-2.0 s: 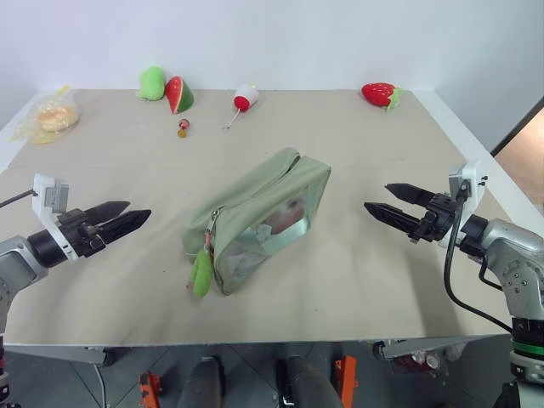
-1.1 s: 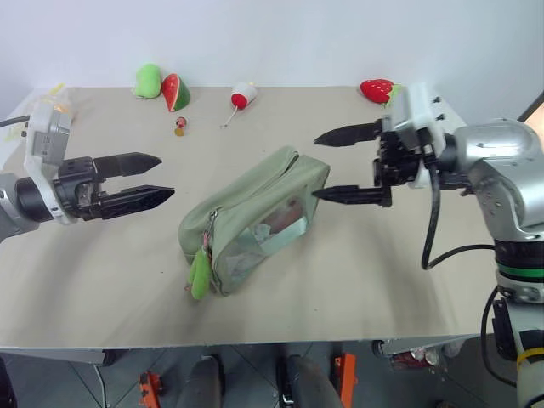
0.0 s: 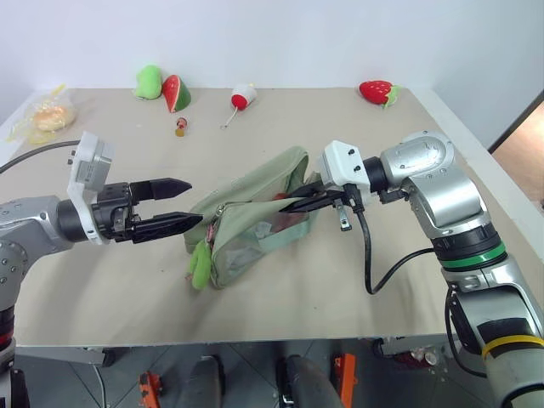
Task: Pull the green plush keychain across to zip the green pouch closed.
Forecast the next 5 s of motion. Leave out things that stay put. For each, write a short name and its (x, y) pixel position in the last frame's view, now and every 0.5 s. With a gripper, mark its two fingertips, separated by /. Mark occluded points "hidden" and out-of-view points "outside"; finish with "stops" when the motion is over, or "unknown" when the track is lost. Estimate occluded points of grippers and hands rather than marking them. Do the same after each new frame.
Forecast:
green pouch with clear window: (253, 218) (273, 170) (261, 186) (256, 191) (253, 195) stops
green plush keychain: (200, 263) (197, 168) (180, 173) (180, 179) (174, 184) (171, 185) (170, 186) (170, 186) (170, 184) (171, 183) (172, 152)
left gripper: (192, 186)/(203, 218) (190, 189)/(202, 220) (185, 191)/(198, 221) (181, 193)/(194, 222) (175, 208)/(189, 235) (169, 206)/(184, 230) (159, 200)/(176, 218) (136, 186)/(156, 195) (150, 184)/(163, 190) (163, 182)/(170, 186) (165, 145)/(169, 150)
right gripper: (285, 197)/(279, 211) (295, 140)/(285, 152) (277, 150)/(270, 167) (283, 149)/(278, 182) (341, 161)/(335, 195) (322, 169)/(315, 195) (316, 184)/(313, 189) (317, 185)/(313, 189) (318, 187)/(314, 191) stops

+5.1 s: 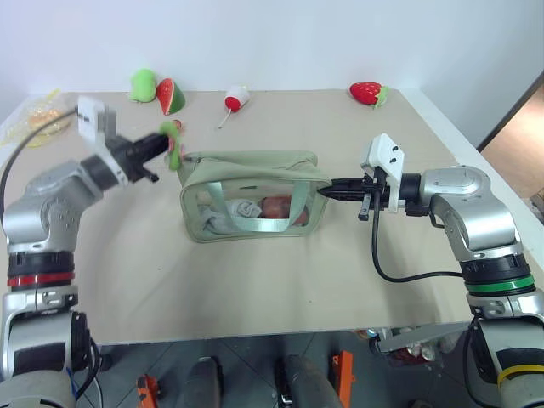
green plush keychain: (173, 145) (247, 145) (246, 163) (223, 187) (217, 196) (217, 195) stops
left gripper: (165, 136)/(169, 141) (241, 125)/(242, 131) (232, 123)/(246, 160) (205, 140)/(222, 175) (194, 132)/(211, 164) (159, 177)/(173, 198) (176, 183)/(185, 194) (190, 188)/(193, 191) stops
right gripper: (320, 187)/(317, 191) (320, 187)/(316, 190) (320, 186)/(316, 190) (319, 185)/(315, 190) (318, 185)/(313, 190) (317, 185)/(313, 190) (317, 186)/(313, 191) (319, 184)/(312, 193) (341, 118)/(326, 142) (305, 124)/(291, 154) (239, 185)/(229, 215)

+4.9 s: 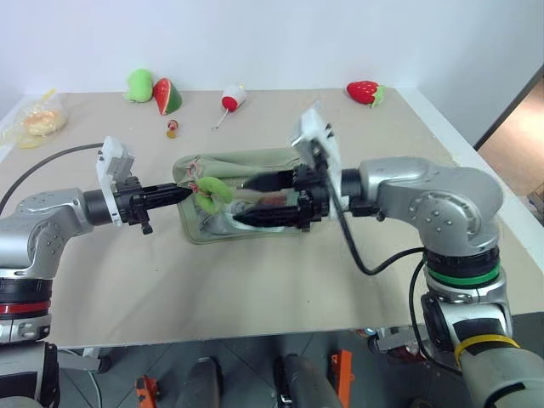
green plush keychain: (212, 195) (213, 195) (210, 195) (207, 155) (230, 121) (270, 132) (290, 152) (353, 156) (345, 196) (330, 222) (328, 221)
right gripper: (241, 185)/(232, 217) (233, 182)/(218, 207) (218, 190)/(215, 195) (219, 147)/(217, 151) (241, 110)/(239, 114) (280, 118)/(277, 122) (302, 140)/(298, 145) (367, 143)/(363, 148) (354, 190)/(353, 195) (342, 209)/(338, 222) (344, 196)/(335, 217)

